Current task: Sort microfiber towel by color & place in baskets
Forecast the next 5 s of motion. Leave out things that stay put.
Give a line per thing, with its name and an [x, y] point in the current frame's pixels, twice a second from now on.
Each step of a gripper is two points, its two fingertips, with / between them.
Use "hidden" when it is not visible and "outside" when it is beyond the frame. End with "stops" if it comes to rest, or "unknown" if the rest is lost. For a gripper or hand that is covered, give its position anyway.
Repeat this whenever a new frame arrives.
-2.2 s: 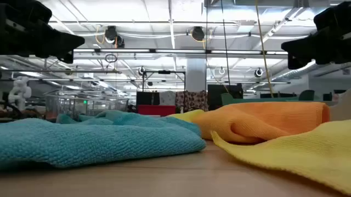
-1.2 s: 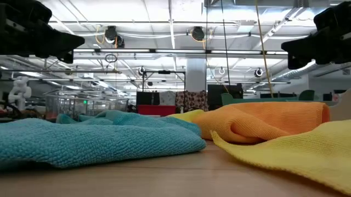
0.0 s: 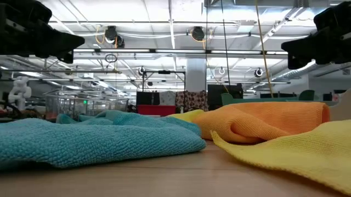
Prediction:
robot's left gripper: [82, 42]/[82, 42] [82, 42]/[82, 42] [82, 42]/[82, 42] [82, 42]/[82, 42] [82, 42]/[82, 42] [82, 43]/[82, 43] [86, 45]/[86, 45] [88, 47]/[88, 46] [88, 48]/[88, 47] [88, 40]/[88, 40] outside
robot's right gripper: [282, 46]/[282, 46] [282, 46]/[282, 46] [282, 46]/[282, 46] [280, 48]/[280, 48] [279, 25]/[279, 25] outside outside [240, 31]/[240, 31] [232, 52]/[232, 52] [230, 65]/[230, 65] [225, 65]/[225, 65]

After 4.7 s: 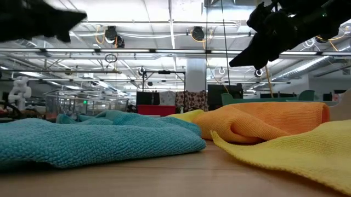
yellow microfiber towel: [191, 118] [191, 118] [191, 118] [191, 118] [190, 119] [187, 119] [181, 105] [174, 79] [170, 55] [174, 53] [177, 51]
robot's left gripper: [85, 11]/[85, 11] outside [130, 25]/[129, 24] [133, 17]/[133, 16] [129, 33]/[128, 32] [131, 47]/[130, 47] [137, 46]/[137, 46] [138, 18]/[135, 15] [140, 6]/outside [153, 15]/[147, 3] [154, 49]/[149, 45]
robot's right gripper: [228, 64]/[228, 64] [221, 64]/[221, 64] [212, 73]/[212, 73] [191, 78]/[192, 78] [194, 119]/[197, 115] [194, 136]/[197, 133] [190, 117]/[191, 117] [177, 59]/[177, 59] [175, 33]/[176, 34] [177, 25]/[177, 26] [175, 25]/[176, 26]

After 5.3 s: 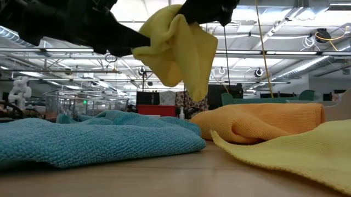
yellow microfiber towel: [179, 49] [175, 41] [172, 33] [170, 29] [168, 25] [165, 20] [163, 17] [162, 13] hidden hidden hidden
robot's left gripper: [152, 47]/[149, 43] [142, 28]/[141, 28] [137, 6]/[136, 5] [137, 8]/[137, 8] [141, 12]/[140, 12] [141, 11]/[140, 10] [142, 2]/outside [145, 3]/outside outside outside [124, 2]/outside
robot's right gripper: [173, 24]/[174, 25] [172, 25]/[177, 28] [192, 37]/[197, 39] [174, 8]/[175, 9] [170, 3]/[177, 10] outside outside outside outside outside outside

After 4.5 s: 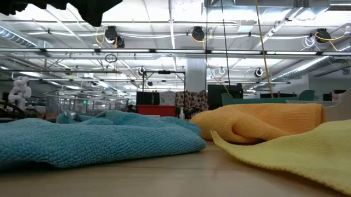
yellow microfiber towel: hidden hidden [239, 49] [247, 75] [251, 94] [249, 103] [248, 109] stops
robot's left gripper: outside [124, 2]/outside [127, 5]/outside [141, 23]/[134, 20] [148, 26]/[142, 23] [149, 27]/[143, 25] [149, 30]/[142, 27] [148, 32]/[140, 27] [144, 30]/[132, 19] [132, 23]/[107, 9] [128, 26]/[99, 11]
robot's right gripper: outside outside [232, 46]/[232, 46] [243, 76]/[243, 76] [243, 93]/[243, 93] [241, 103]/[247, 102] [236, 67]/[244, 67] [250, 28]/[251, 38] [311, 52]/[299, 70] outside/[345, 147] outside

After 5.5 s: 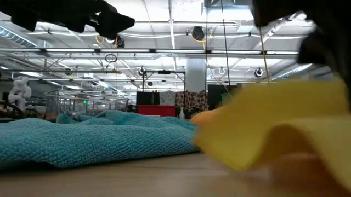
yellow microfiber towel: [293, 125] [204, 19] [198, 23] [196, 30] [171, 16] [150, 2] [147, 6] [142, 15] [136, 25] [150, 25] [177, 18]
robot's left gripper: [132, 21]/[104, 7] outside outside outside outside outside outside outside [142, 18]/[142, 18] outside outside
robot's right gripper: outside outside outside [199, 13]/[199, 13] outside outside outside outside outside [146, 15]/[154, 13] [144, 8]/[144, 8]

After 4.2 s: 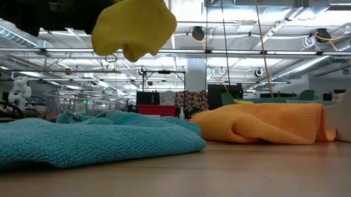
yellow microfiber towel: [134, 28] [161, 22] [187, 16] [215, 18] [252, 65] [278, 95] [280, 104] [274, 108] [271, 110] stops
robot's left gripper: [138, 15]/[138, 15] outside outside [128, 0]/outside [127, 5]/outside [127, 6]/outside [127, 4]/outside [127, 5]/outside [125, 24]/[108, 15] [125, 40]/[114, 34] [100, 94]/[93, 94]
robot's right gripper: outside [146, 13]/[153, 14] outside [226, 15]/[226, 15] [254, 65]/[254, 65] [279, 99]/[281, 97] [278, 98]/[286, 89] [252, 81]/[259, 77] [218, 52]/[225, 53] [207, 54]/[213, 53] [193, 76]/[199, 70]

